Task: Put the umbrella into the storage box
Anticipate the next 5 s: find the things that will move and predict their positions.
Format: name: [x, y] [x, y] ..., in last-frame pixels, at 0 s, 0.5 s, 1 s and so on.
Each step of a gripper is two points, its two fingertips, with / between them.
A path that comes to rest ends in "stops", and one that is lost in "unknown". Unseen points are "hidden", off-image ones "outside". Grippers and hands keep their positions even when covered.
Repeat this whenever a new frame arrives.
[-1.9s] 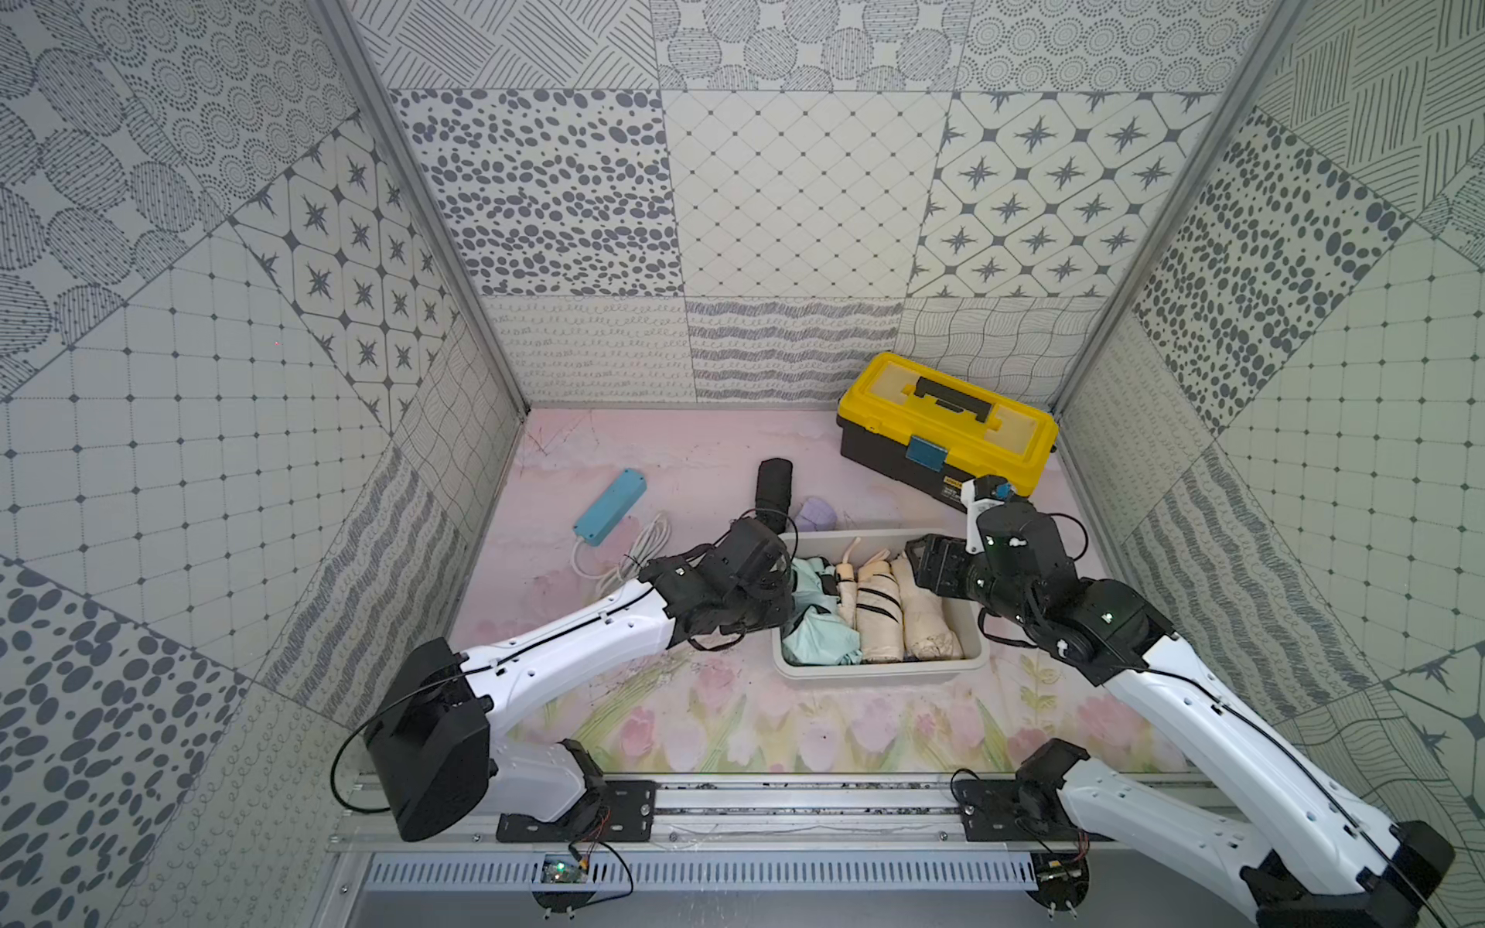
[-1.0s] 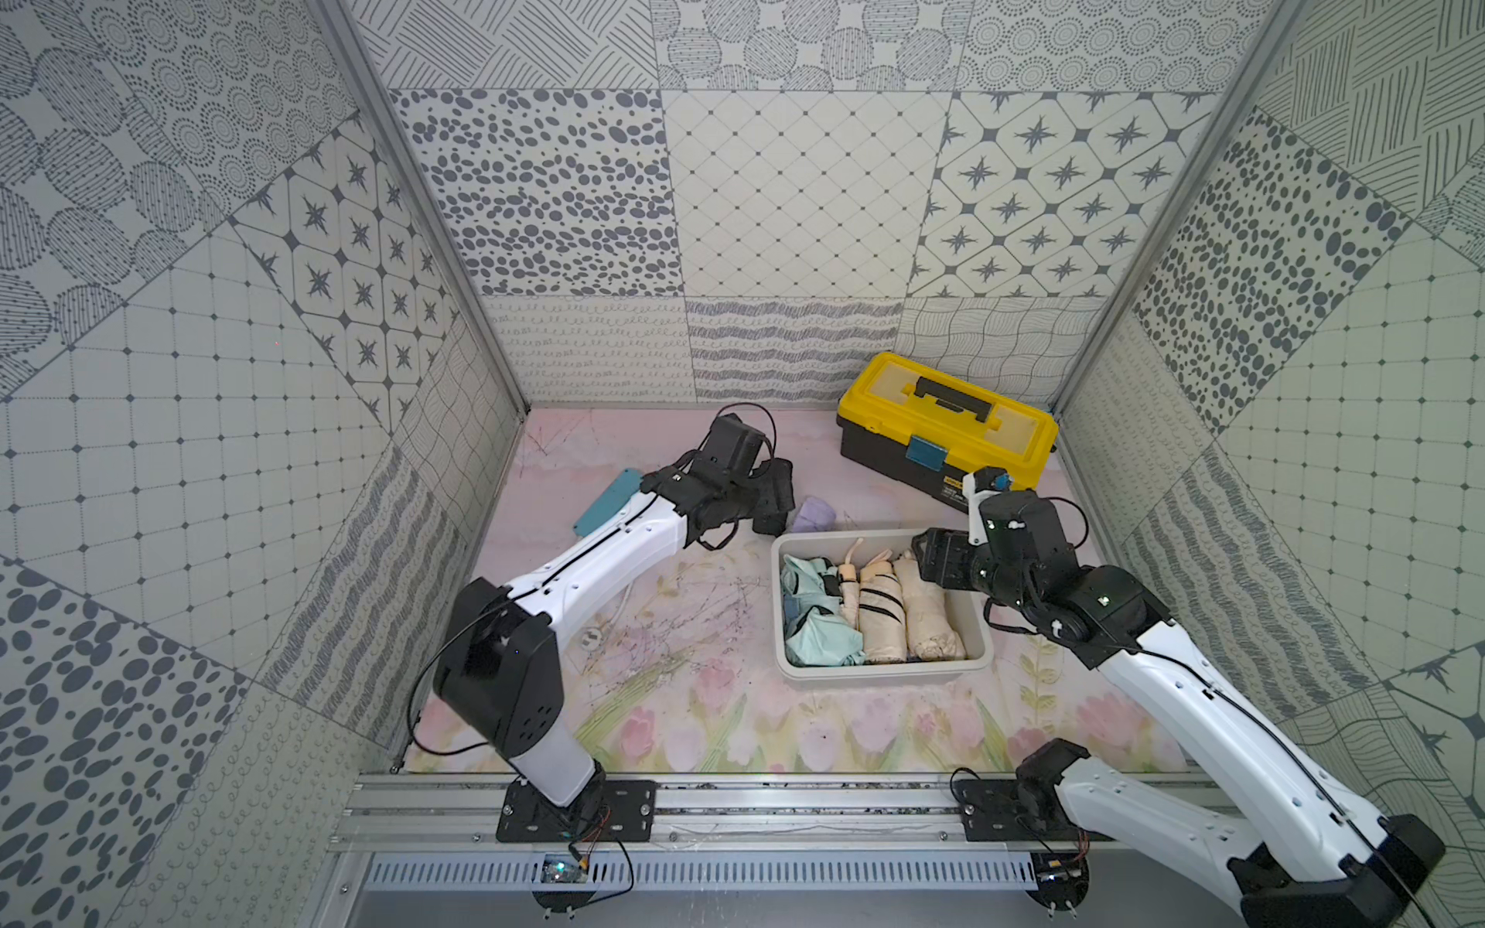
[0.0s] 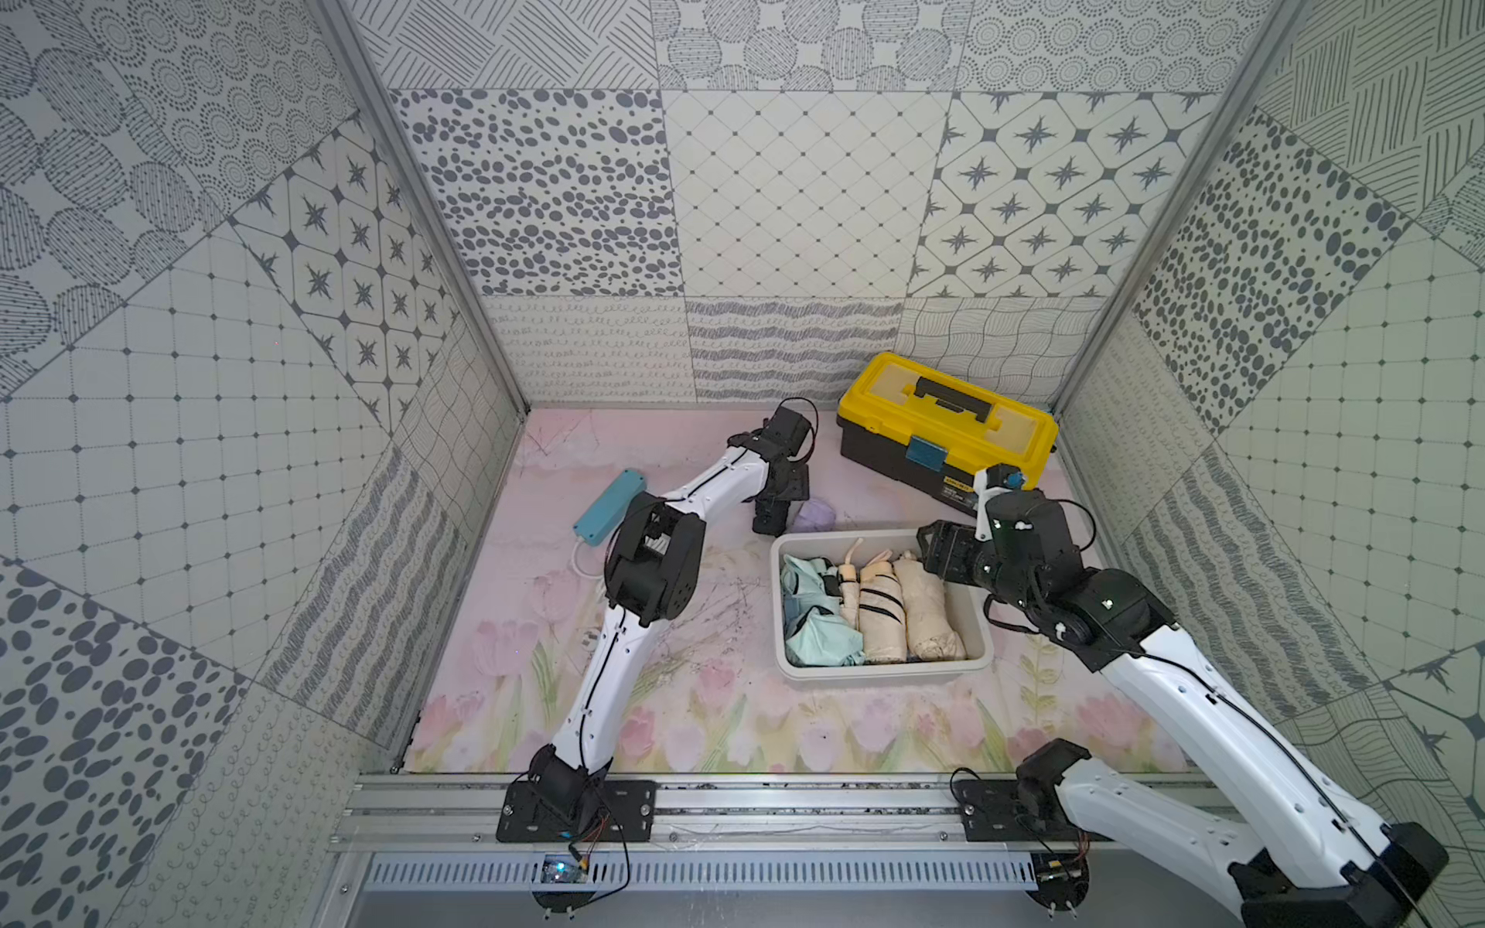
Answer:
black folded umbrella: [773, 494] [764, 479] [755, 466] [757, 480] [781, 488] [793, 492] [802, 498] [846, 527] [838, 596] [816, 621] [807, 628]
robot's left gripper: [757, 483]/[797, 482] [759, 478]/[783, 477] [742, 442]/[766, 437] [743, 474]/[757, 456] [774, 487]/[778, 465] [786, 481]/[787, 458] [770, 505]/[768, 455] [690, 495]/[724, 463] [724, 517]/[770, 569] [770, 602]/[779, 667] [776, 636]/[776, 678]
robot's right gripper: [920, 532]/[965, 541] [920, 533]/[964, 542] [891, 520]/[929, 523] [835, 513]/[864, 519] [790, 515]/[815, 534] [790, 495]/[803, 510] [796, 500]/[807, 513] [843, 535]/[859, 538] [857, 620]/[868, 607] [829, 641]/[835, 628] [820, 641]/[825, 629]

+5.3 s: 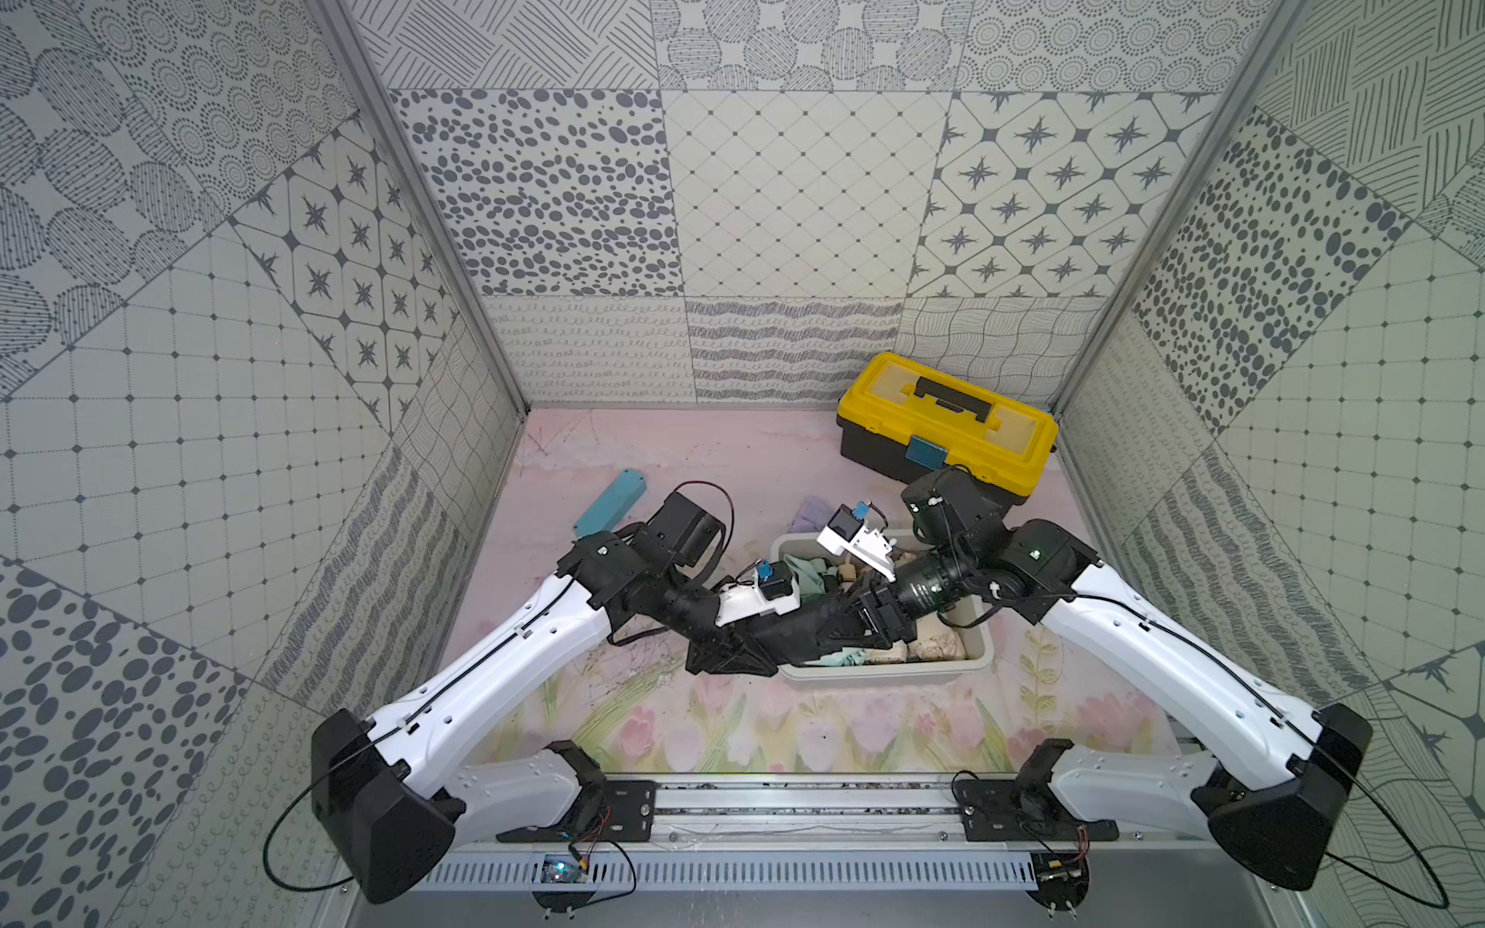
black folded umbrella: [805, 631] [818, 614] [847, 580] [872, 552] [890, 572] [907, 591] [875, 603] [865, 609] [843, 606] [790, 594] [759, 587]
white storage box: [879, 606] [879, 606] [879, 606] [879, 606] [879, 606] [879, 606] [879, 606] [879, 606] [859, 603] [805, 591] [773, 582]
mint green folded umbrella: [819, 615] [819, 615] [819, 615] [819, 615] [819, 615] [819, 615] [819, 615] [819, 615] [798, 611] [744, 600] [712, 594]
beige umbrella with black stripes: [879, 610] [879, 610] [879, 610] [879, 610] [879, 610] [879, 610] hidden [879, 610] [863, 606] [815, 592] [784, 582]
beige folded umbrella: [926, 610] [926, 610] [926, 610] [926, 610] [926, 610] [926, 610] [926, 610] [926, 610] [907, 606] [855, 591] [824, 580]
robot's left gripper: [777, 647]/[777, 668] [798, 634]/[802, 653] [861, 598]/[868, 611] [882, 587]/[888, 598] [878, 572]/[891, 604] [827, 571]/[845, 595] [790, 595]/[820, 597] [767, 612]/[811, 606] [776, 606]/[786, 604] [704, 594]/[712, 591] [647, 582]/[699, 565]
robot's right gripper: [819, 640]/[824, 627] [869, 608]/[892, 577] [865, 581]/[889, 575] [857, 546]/[875, 541] [852, 527]/[863, 525] [895, 576]/[910, 577] [855, 601]/[874, 601] [845, 595]/[882, 594] [917, 561]/[954, 563] [943, 564]/[978, 578] [947, 544]/[988, 557]

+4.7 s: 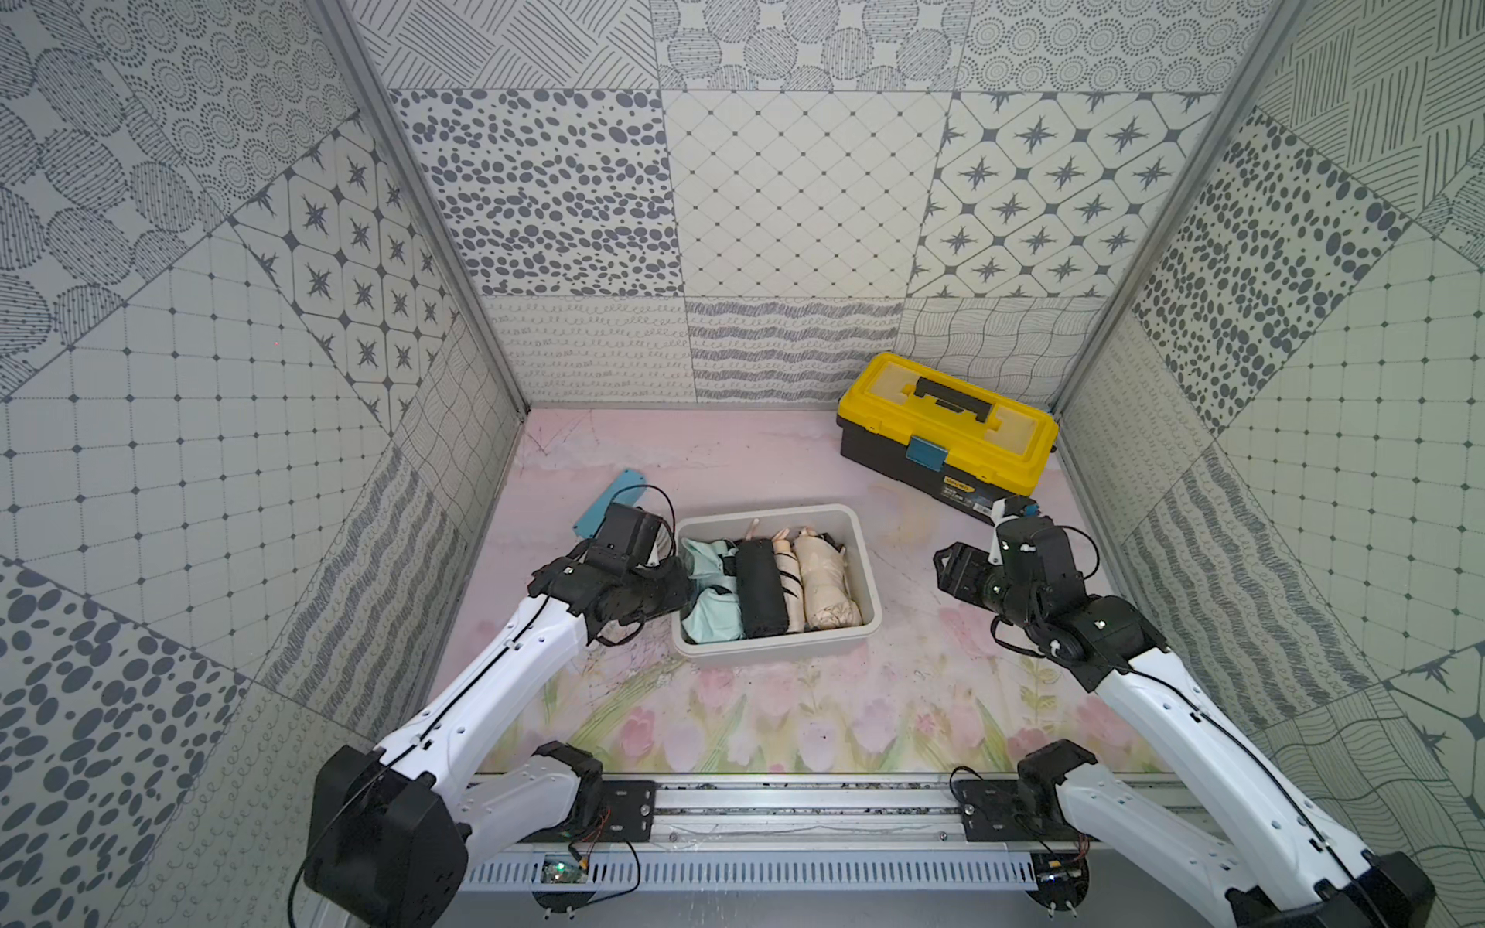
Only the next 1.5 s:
robot's left gripper: [674, 589]/[692, 583] [626, 575]/[681, 558] [575, 576]/[632, 562] [603, 572]/[655, 568]
robot's right gripper: [937, 556]/[974, 570] [954, 548]/[1000, 559] [955, 537]/[1000, 541] [944, 525]/[996, 525]

